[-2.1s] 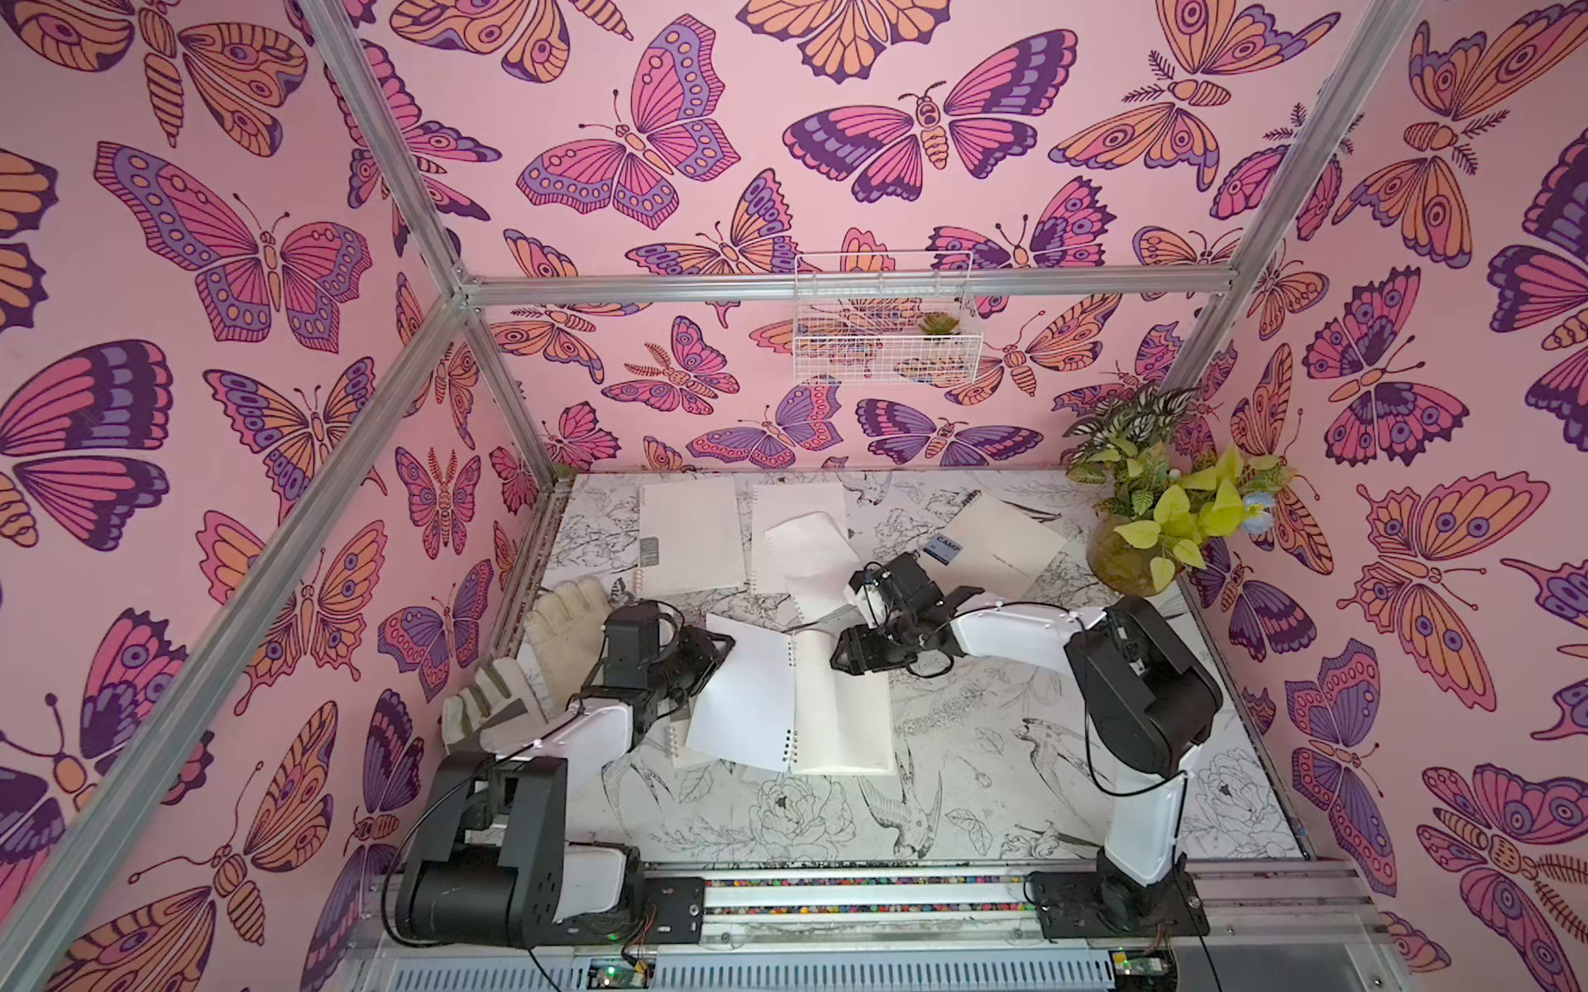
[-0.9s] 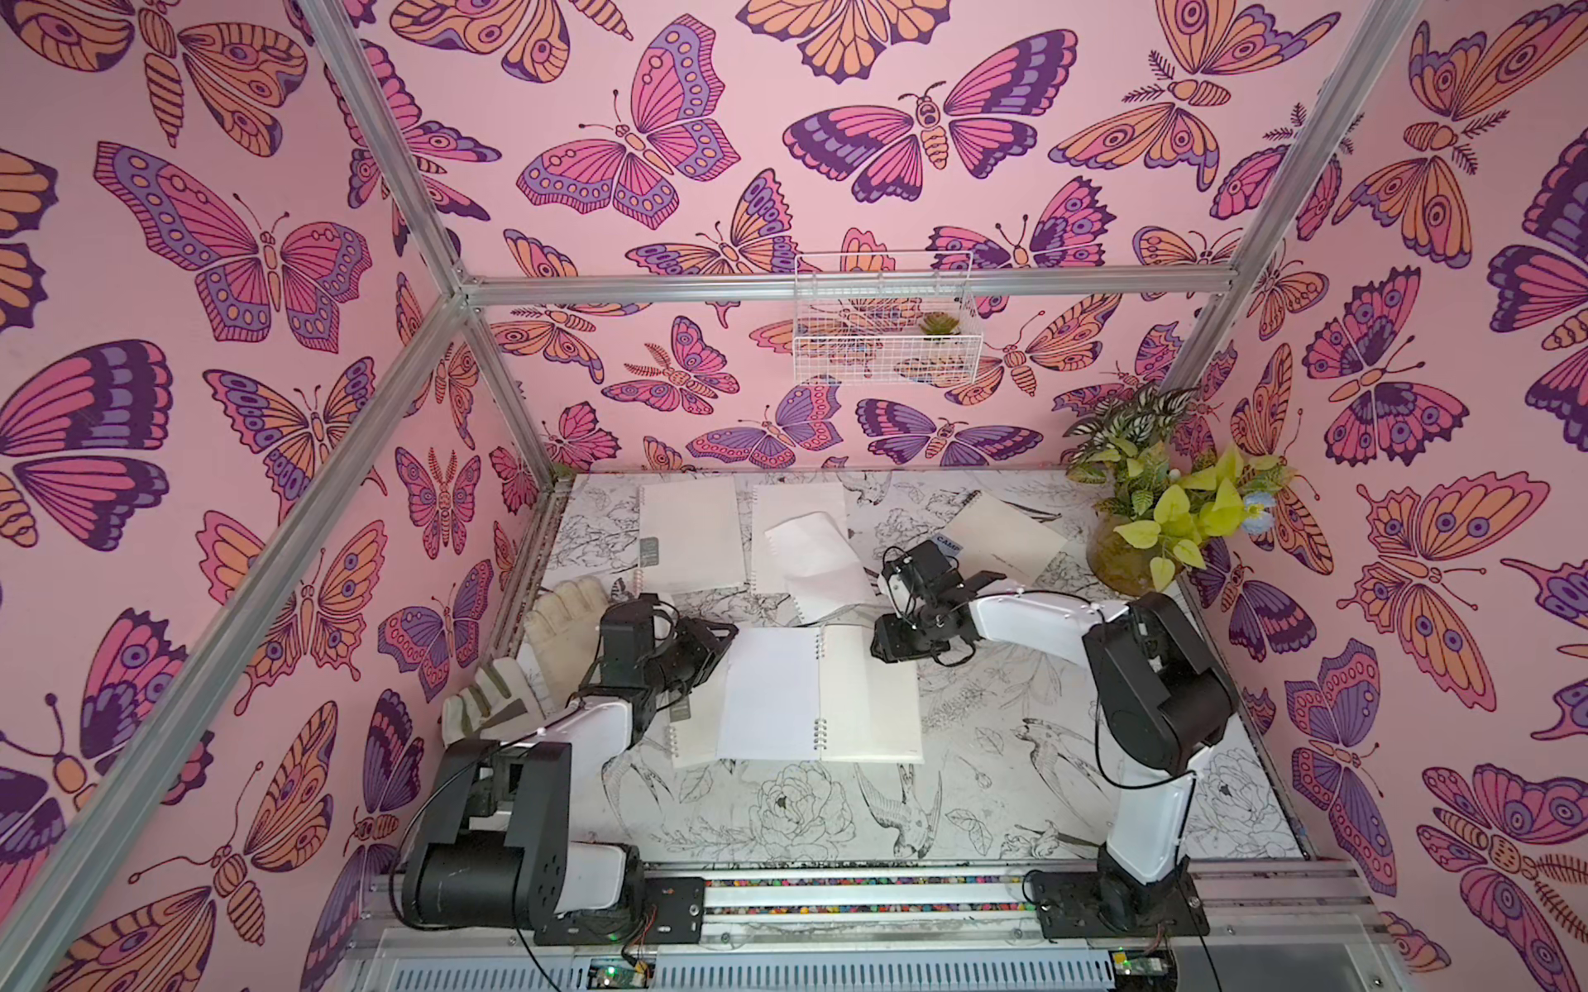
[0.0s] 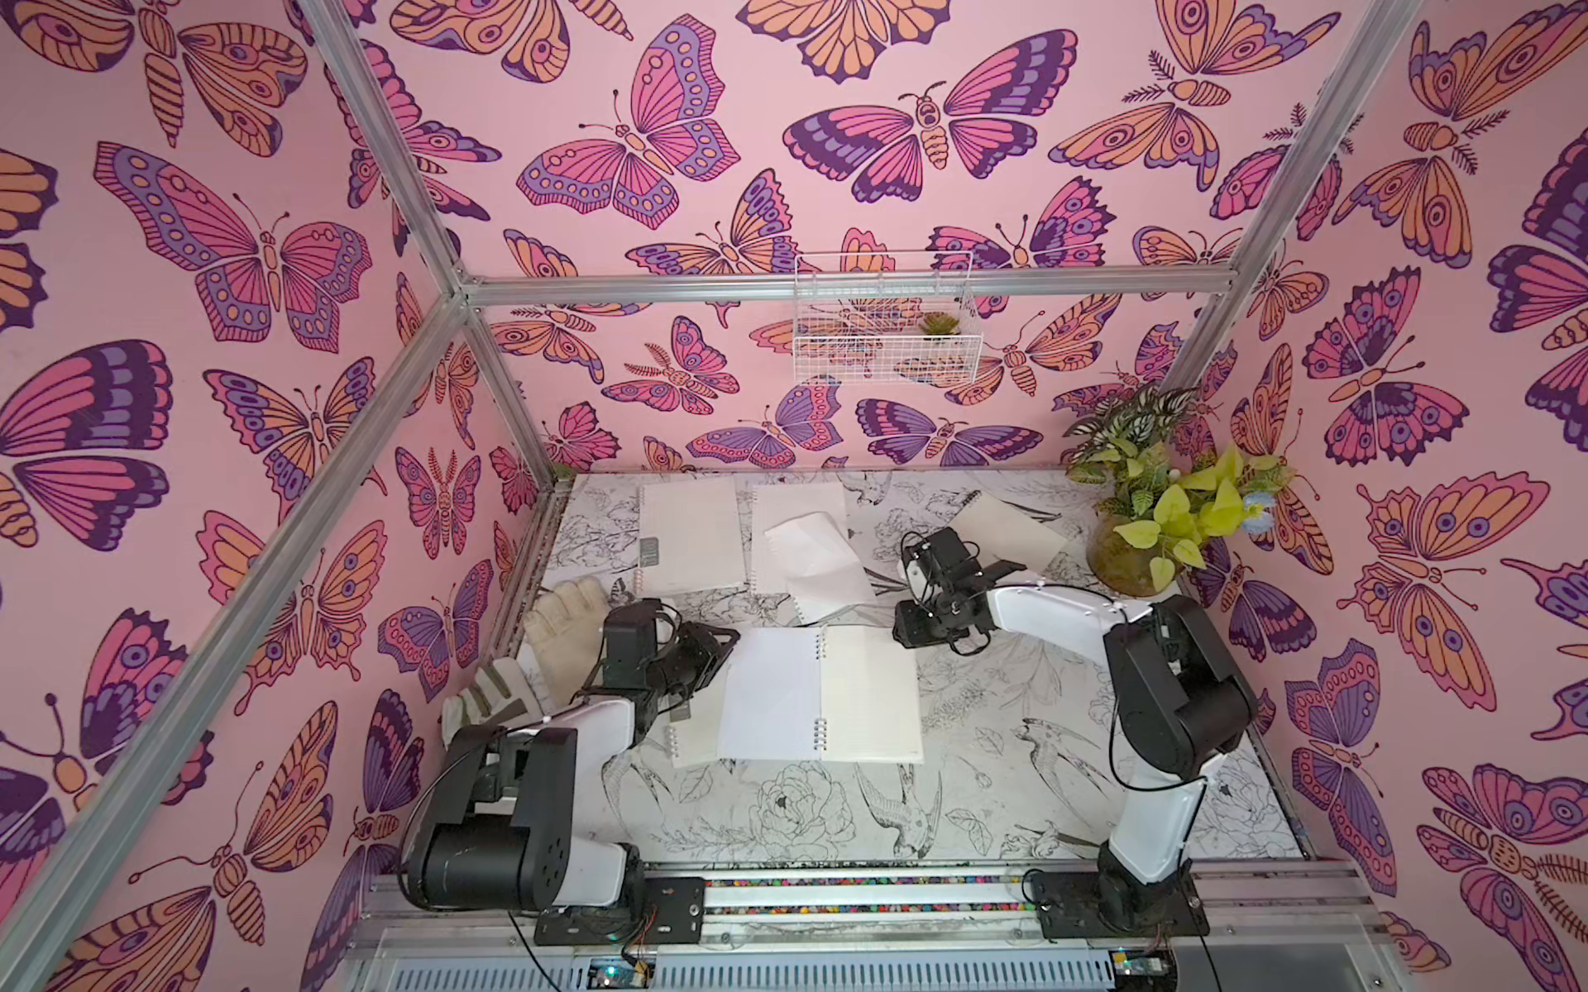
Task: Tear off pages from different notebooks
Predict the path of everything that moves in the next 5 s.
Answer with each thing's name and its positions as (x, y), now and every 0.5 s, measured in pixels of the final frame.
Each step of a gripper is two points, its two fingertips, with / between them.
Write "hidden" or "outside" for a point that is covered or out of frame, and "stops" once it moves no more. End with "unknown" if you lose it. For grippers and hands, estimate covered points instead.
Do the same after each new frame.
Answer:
pale green spiral notebook: (821, 692) (821, 692) (821, 692) (821, 692) (821, 692) (819, 692) (825, 666) (818, 660) (818, 666) (827, 677) (835, 683)
cream notebook page: (871, 692) (871, 692) (871, 692) (871, 692) (871, 692) (863, 689) (866, 663) (849, 658) (846, 664) (852, 673) (856, 679)
robot's left gripper: (730, 647)/(738, 634) (730, 648)/(738, 635) (731, 650)/(738, 637) (727, 657)/(737, 641) (717, 670)/(736, 642) (701, 668)/(735, 631) (712, 644)/(748, 618) (723, 608)/(756, 591) (748, 618)/(767, 601) (751, 622)/(760, 609) (770, 618)/(775, 607)
robot's right gripper: (893, 636)/(915, 633) (889, 632)/(909, 630) (886, 634)/(911, 631) (890, 628)/(906, 627) (890, 636)/(907, 634) (889, 633)/(891, 633) (861, 582)/(862, 581) (846, 593)/(846, 593) (847, 601)/(847, 600) (855, 617)/(856, 616) (855, 616)/(856, 616)

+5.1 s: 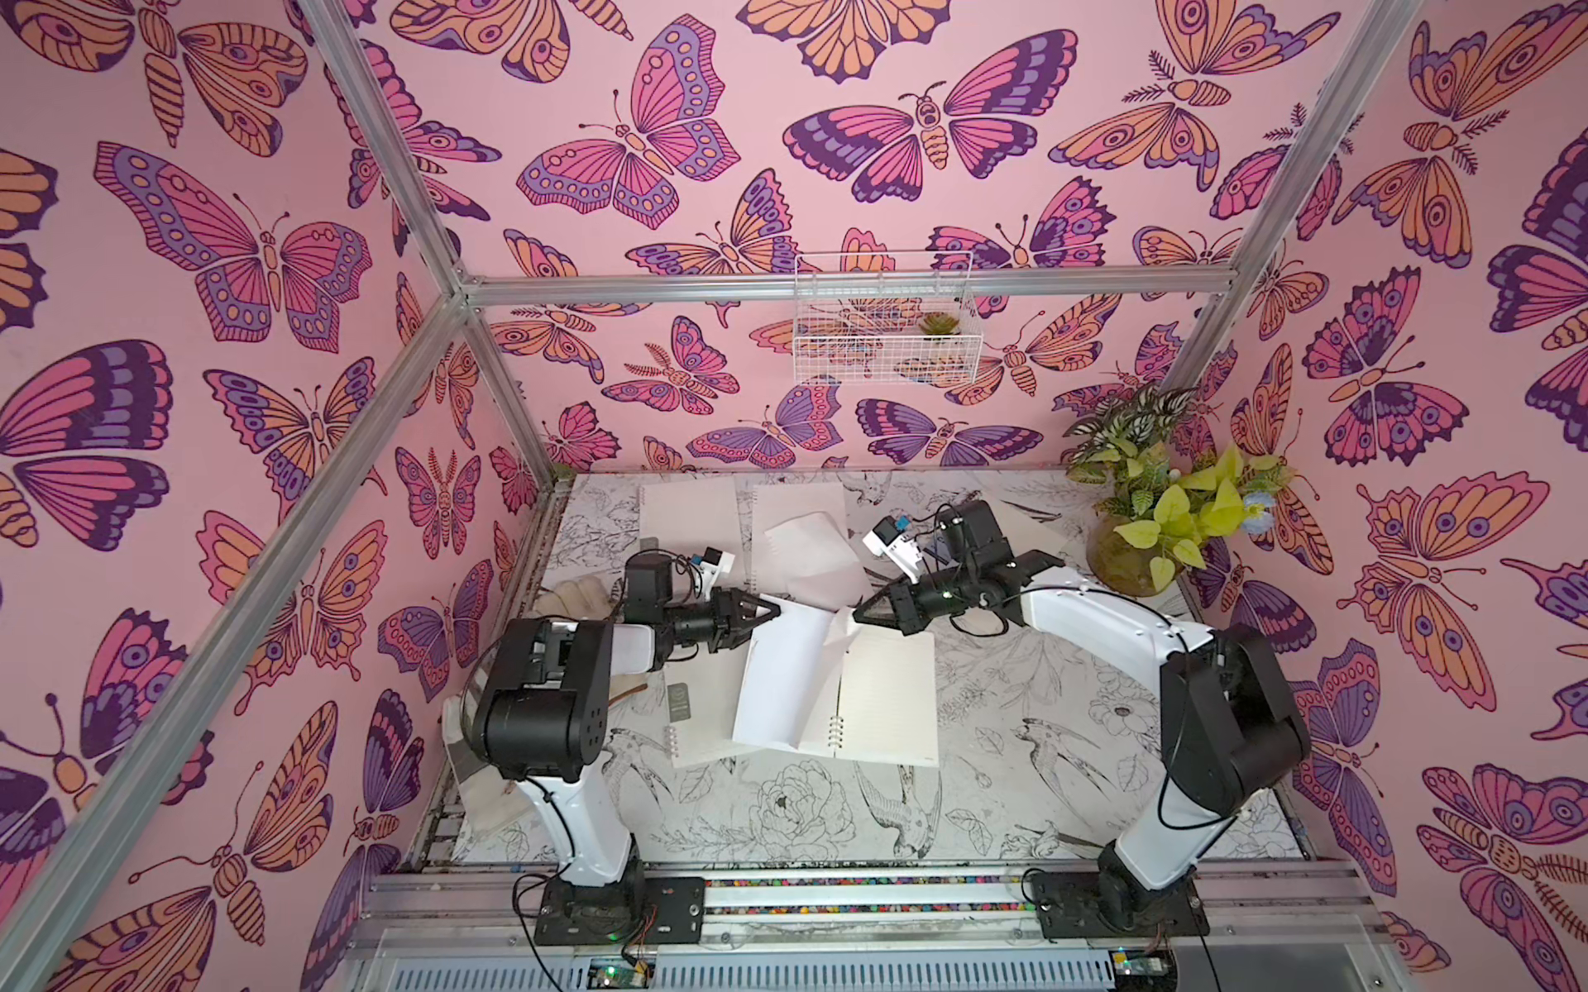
pale green spiral notebook: (836, 684) (832, 680) (829, 676) (829, 675) (829, 675) (822, 672) (813, 672) (804, 677) (791, 689) (816, 687) (824, 687)
cream notebook page: (856, 680) (875, 686) (864, 669) (863, 667) (856, 671) (835, 686) (822, 675) (824, 620) (816, 541) (825, 557) (826, 560)
robot's left gripper: (775, 620)/(780, 611) (766, 620)/(767, 619) (759, 618)/(761, 617) (754, 618)/(755, 617) (751, 620)/(752, 620) (741, 631)/(742, 630) (724, 628)/(725, 626) (717, 637)/(718, 636) (712, 628)/(713, 627) (779, 615)/(797, 610) (717, 624)/(772, 600)
robot's right gripper: (855, 616)/(856, 616) (856, 617)/(863, 615) (856, 629)/(876, 640) (852, 603)/(865, 616) (831, 620)/(832, 620) (802, 697)/(803, 696) (817, 808)/(817, 806) (826, 570)/(827, 570) (822, 502)/(835, 505) (893, 526)/(939, 536) (829, 631)/(877, 614)

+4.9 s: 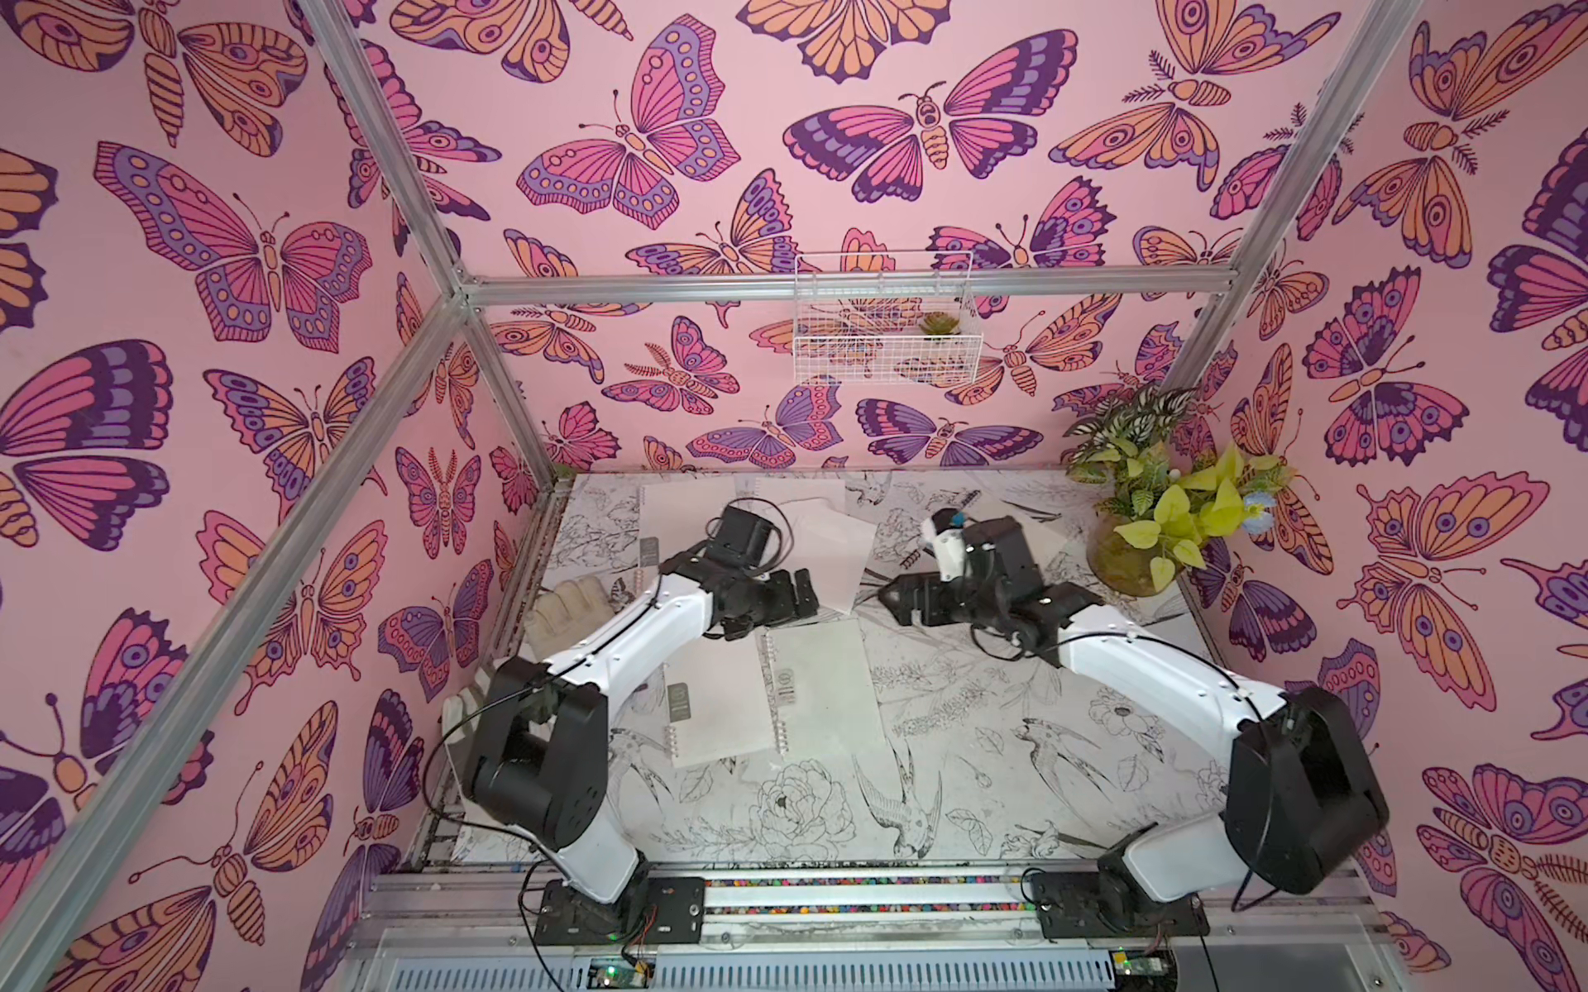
pale green spiral notebook: (824, 687) (826, 687) (866, 689) (971, 687) (1012, 680) (1052, 690) (1094, 693) stops
robot's left gripper: (760, 620)/(816, 603) (649, 656)/(700, 620) stops
robot's right gripper: (878, 595)/(926, 590) (766, 690)/(805, 663) (814, 688)/(854, 668) (943, 702)/(991, 708) (968, 649)/(1016, 665) (882, 663)/(923, 666) (968, 660)/(1012, 676) (905, 544)/(939, 550) (903, 568)/(921, 567) (902, 565)/(927, 563) (890, 546)/(914, 544)

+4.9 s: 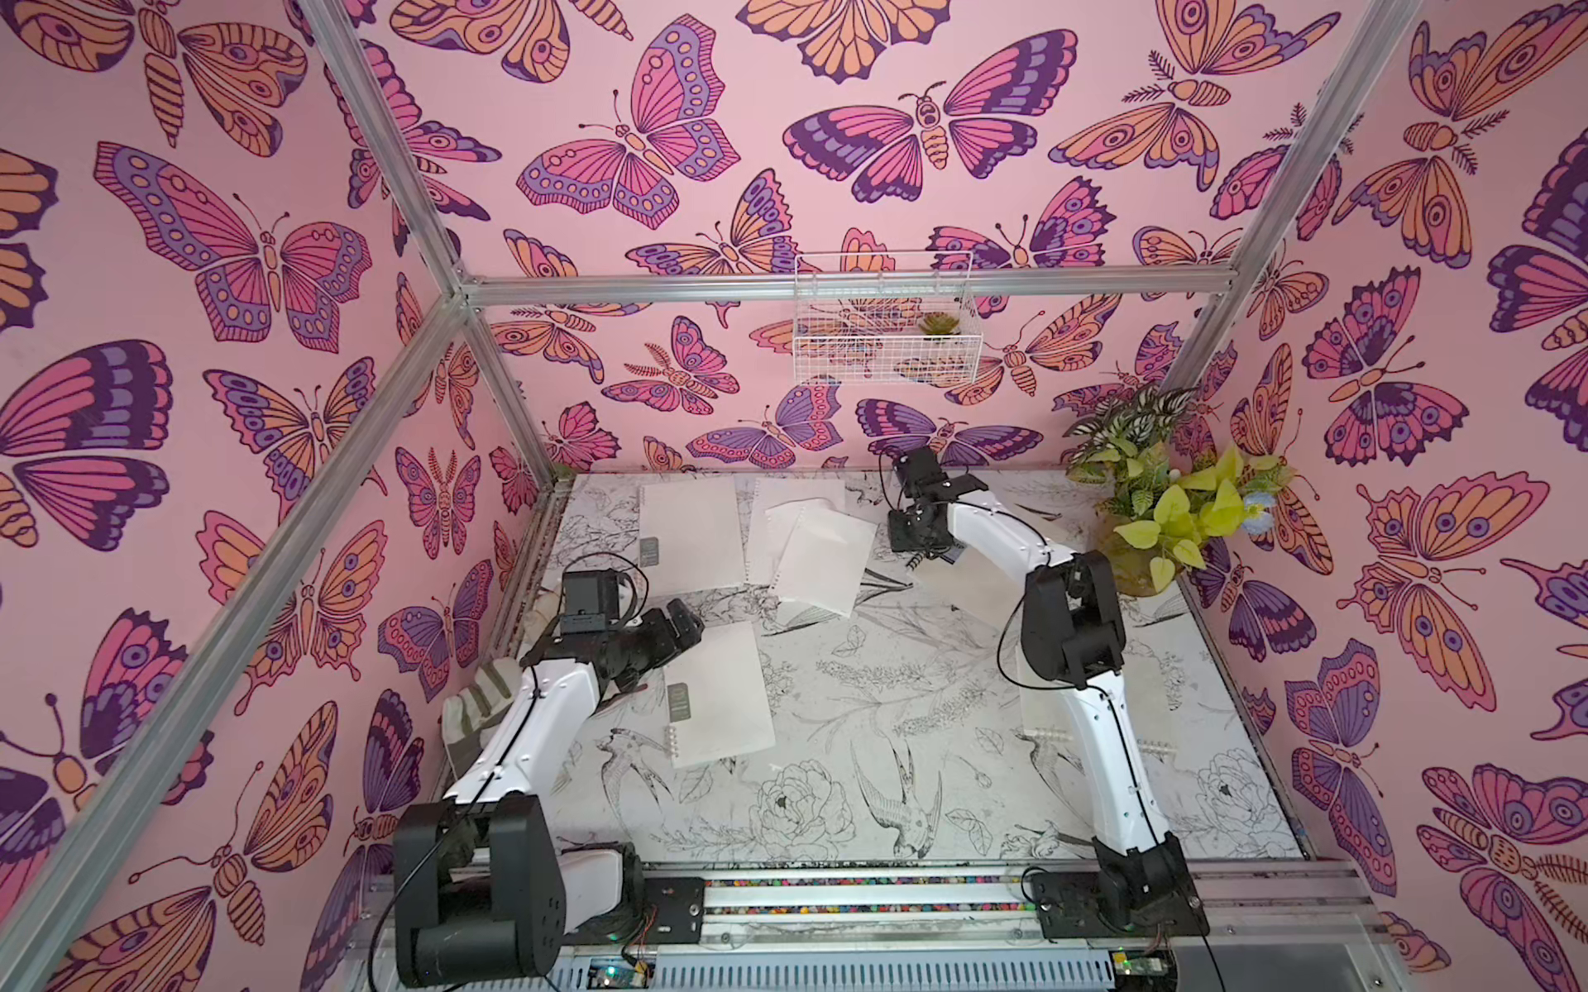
cream notebook page: (826, 560) (826, 560) (826, 560) (826, 560) (826, 560) (826, 560) (826, 560) (804, 564) (791, 556) stops
cream spiral notebook with blue label: (997, 568) (997, 568) (991, 575) (984, 583) (978, 590) (972, 590) (970, 590) (911, 616) (888, 665) stops
loose white paper sheet: (801, 551) (801, 551) (801, 551) (801, 551) (801, 551) (801, 551) (801, 551) (786, 549) (742, 556) stops
robot's left gripper: (653, 658)/(701, 624) (653, 658)/(701, 624) (654, 663)/(702, 629) (654, 663)/(702, 629) (657, 648)/(705, 615) (680, 644)/(729, 615) (679, 644)/(728, 614) (679, 644)/(729, 614) (712, 649)/(762, 623) (767, 654)/(817, 633) (812, 644)/(856, 625)
robot's right gripper: (894, 541)/(918, 540) (892, 570)/(918, 569) (915, 567)/(943, 565) (922, 575)/(936, 574) (901, 642)/(907, 642) (912, 634)/(943, 635) (923, 642)/(935, 642) (867, 689)/(878, 687) (850, 680)/(889, 678) (911, 652)/(947, 656) (909, 664)/(935, 667)

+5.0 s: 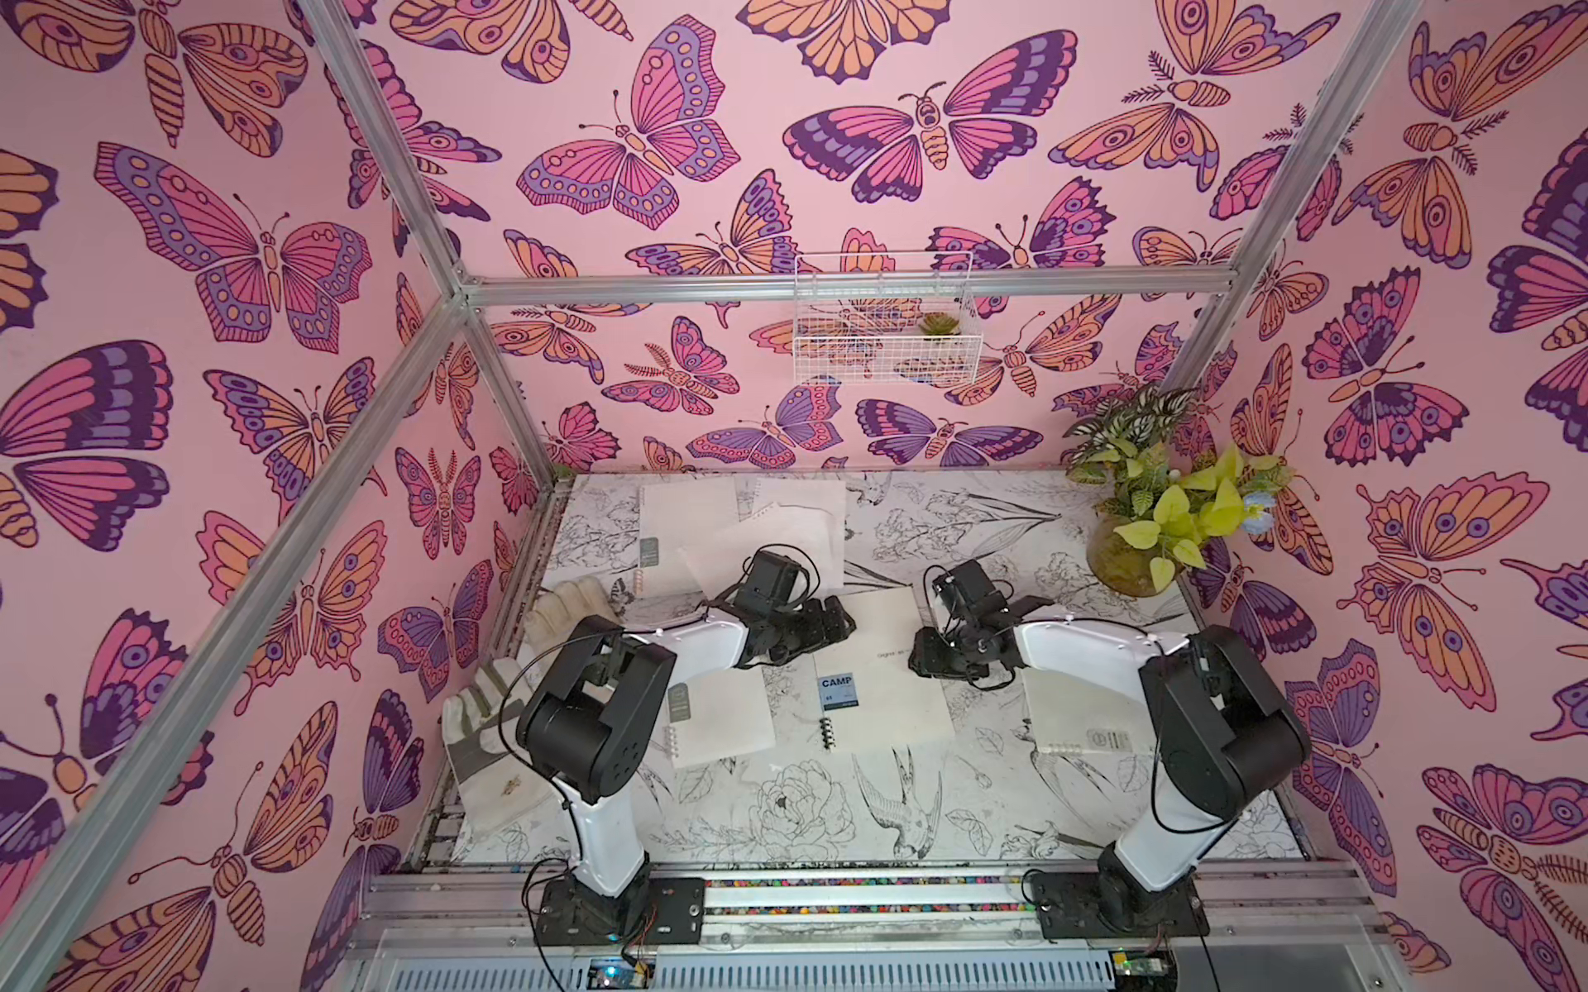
cream spiral notebook with blue label: (883, 667) (874, 665) (846, 663) (838, 660) (900, 660) (916, 667) (922, 670) (923, 655) (921, 670) stops
white notebook page: hidden hidden hidden hidden (933, 672) (933, 678) (953, 676) (958, 652) (968, 670) stops
robot's left gripper: (812, 644)/(856, 625) (818, 644)/(860, 626) (817, 645)/(857, 625) (812, 641)/(851, 620) (794, 594)/(836, 573) (808, 595)/(842, 571) (825, 589)/(832, 583) (816, 595)/(817, 594) stops
robot's right gripper: (909, 664)/(935, 667) (903, 666)/(929, 666) (879, 640)/(898, 650) (874, 644)/(875, 645) (913, 629)/(915, 629) (849, 647)/(857, 644) (821, 670)/(853, 657) (886, 649)/(922, 651) (868, 655)/(911, 650) (817, 668)/(873, 637) (888, 656)/(905, 648)

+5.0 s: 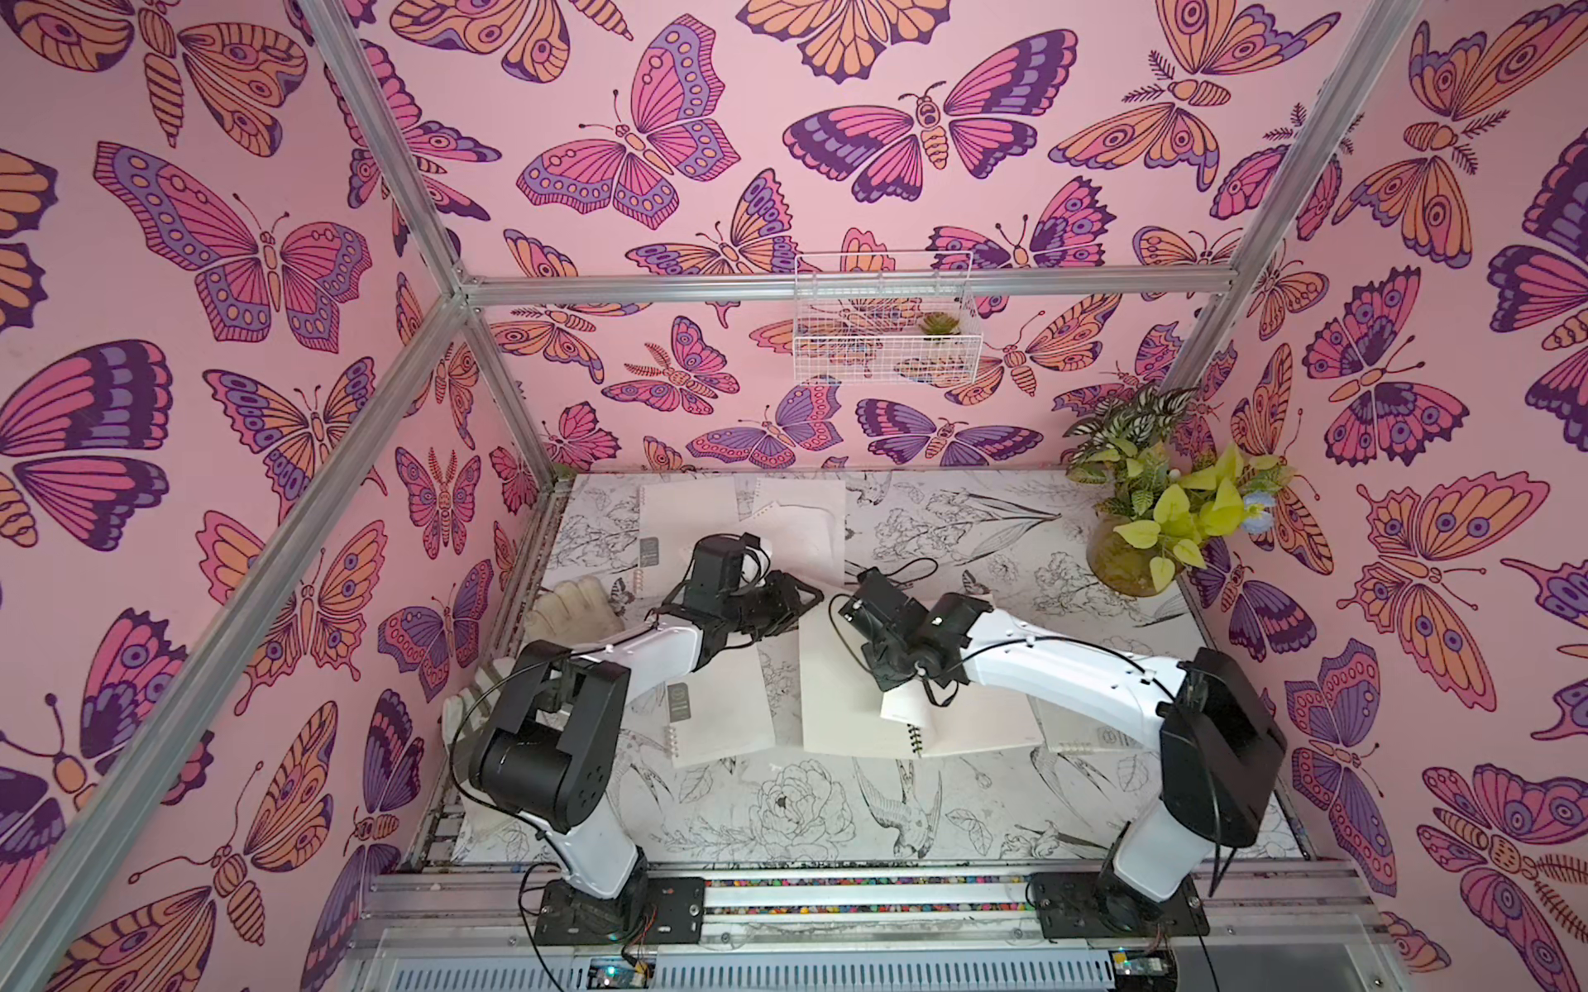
cream notebook page: (791, 553) (791, 553) (791, 553) (791, 553) (791, 553) (791, 553) (791, 553) (791, 553) (793, 549) (809, 523) (807, 523)
white notebook page: (968, 670) (960, 660) (951, 665) (943, 670) (920, 669) (899, 714) (873, 732) (955, 671) (1026, 640) (985, 602) (866, 539)
robot's left gripper: (812, 605)/(823, 595) (820, 598)/(824, 595) (813, 596)/(815, 595) (804, 595)/(805, 594) (801, 597)/(802, 596) (787, 618)/(788, 616) (781, 611)/(782, 610) (778, 592)/(779, 591) (884, 547)/(903, 533) (858, 567)/(905, 541) (689, 588)/(730, 550)
robot's right gripper: (888, 656)/(905, 648) (918, 651)/(949, 648) (922, 642)/(959, 649) (934, 618)/(959, 629) (902, 624)/(903, 624) (834, 708)/(835, 707) (851, 768)/(852, 766) (925, 643)/(927, 643) (1032, 605)/(1033, 605) (1014, 575)/(1015, 575) (856, 493)/(856, 493)

